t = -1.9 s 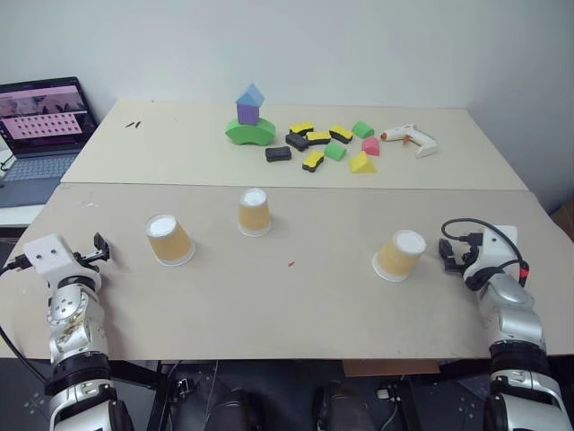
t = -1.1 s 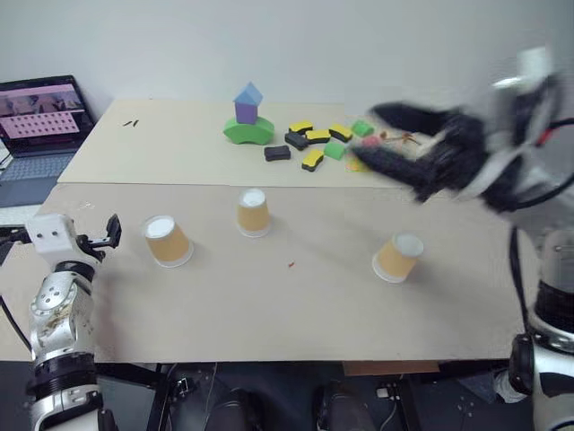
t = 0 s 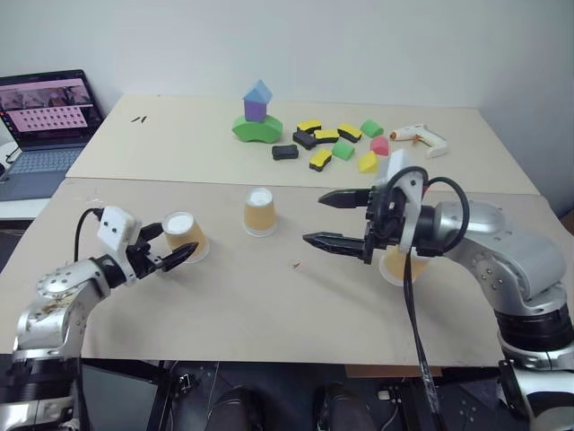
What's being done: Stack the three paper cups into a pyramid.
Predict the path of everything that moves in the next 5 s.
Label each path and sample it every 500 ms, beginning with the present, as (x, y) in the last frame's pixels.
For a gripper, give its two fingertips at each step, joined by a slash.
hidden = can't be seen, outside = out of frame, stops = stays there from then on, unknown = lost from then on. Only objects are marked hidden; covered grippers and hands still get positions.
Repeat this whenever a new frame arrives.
tan paper cup: (186, 237) (188, 237) (192, 238) (260, 256) (280, 260) stops
left gripper: (199, 242)/(168, 225) (208, 235)/(179, 215) (211, 230)/(187, 212) (278, 255)/(264, 228) (299, 263)/(289, 232) (289, 226)/(270, 194) (255, 214)/(227, 192) (250, 221)/(224, 203) (267, 214)/(244, 193) (280, 208)/(259, 185) (270, 223)/(252, 200)
right gripper: (302, 237)/(317, 199) (306, 238)/(323, 201) (308, 237)/(325, 201) (311, 232)/(331, 198) (316, 226)/(338, 192) (317, 226)/(339, 192) (316, 230)/(337, 197) (317, 232)/(339, 200) (320, 231)/(342, 199) stops

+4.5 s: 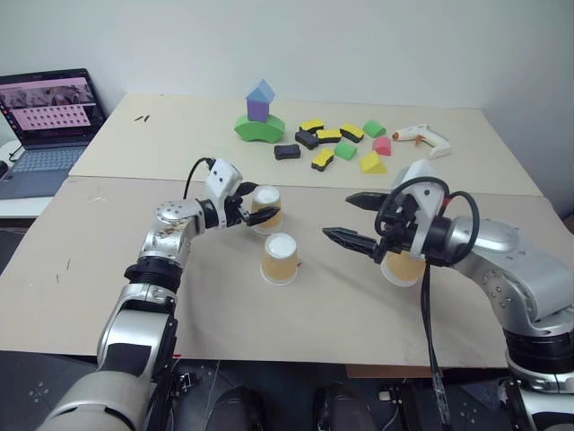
tan paper cup: (281, 260) (282, 262) (283, 265) (291, 276) (301, 288) (306, 290) stops
tan paper cup: (266, 210) (260, 223) (254, 236) (255, 254) (256, 284) (262, 289) stops
left gripper: (280, 208)/(259, 185) (270, 223)/(252, 200) (260, 238)/(244, 214) (257, 258)/(245, 233) (255, 288)/(249, 258) (262, 293)/(258, 262) (266, 290)/(262, 259) (264, 294)/(262, 255) (265, 260)/(263, 221) (262, 250)/(255, 213) (259, 240)/(247, 205)
right gripper: (322, 230)/(344, 198) (323, 232)/(346, 201) (324, 234)/(347, 204) (326, 233)/(350, 205) (330, 231)/(354, 202) (331, 231)/(355, 201) (331, 230)/(356, 200) (331, 233)/(356, 203) (332, 233)/(356, 204) (356, 241)/(379, 213) (381, 248)/(402, 222)

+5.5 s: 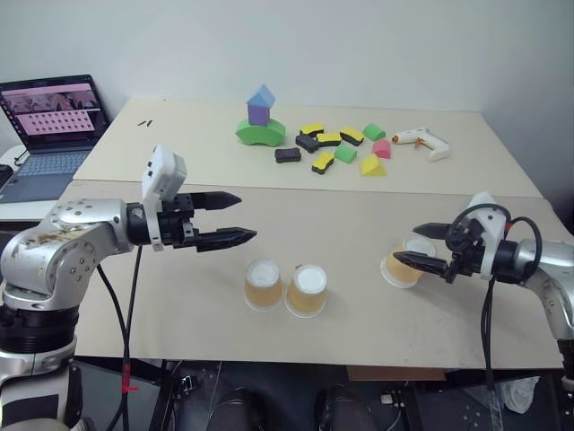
right gripper: (393, 254)/(413, 230) (398, 247)/(410, 234) (400, 245)/(412, 234) (396, 249)/(415, 230) (396, 242)/(419, 221) (405, 248)/(429, 225) (410, 254)/(434, 231) (410, 254)/(432, 232) (415, 258)/(439, 235) (429, 277)/(453, 257) (405, 260)/(428, 239)

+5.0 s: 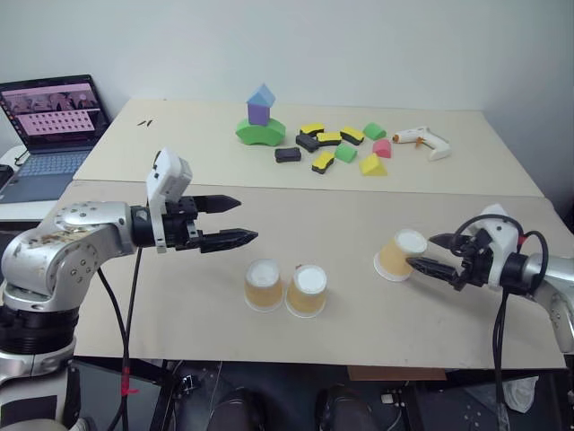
tan paper cup: (400, 255) (398, 255) (398, 255) (400, 246) (349, 221) (305, 229) (291, 248) (292, 253) stops
left gripper: (258, 234)/(242, 203) (258, 234)/(241, 203) (257, 235)/(240, 204) (256, 234)/(238, 204) (260, 236)/(243, 207) (262, 238)/(246, 208) (262, 239)/(246, 208) (264, 241)/(249, 209) (258, 259)/(250, 221) (256, 268)/(251, 226) (216, 204)/(189, 189)
right gripper: (405, 260)/(428, 239) (391, 252)/(414, 230) (387, 248)/(408, 227) (389, 238)/(409, 218) (341, 215)/(351, 181) (296, 228)/(297, 187) (280, 249)/(281, 211) (280, 253)/(282, 218) (281, 258)/(283, 219) (281, 227)/(282, 180) (368, 201)/(384, 168)

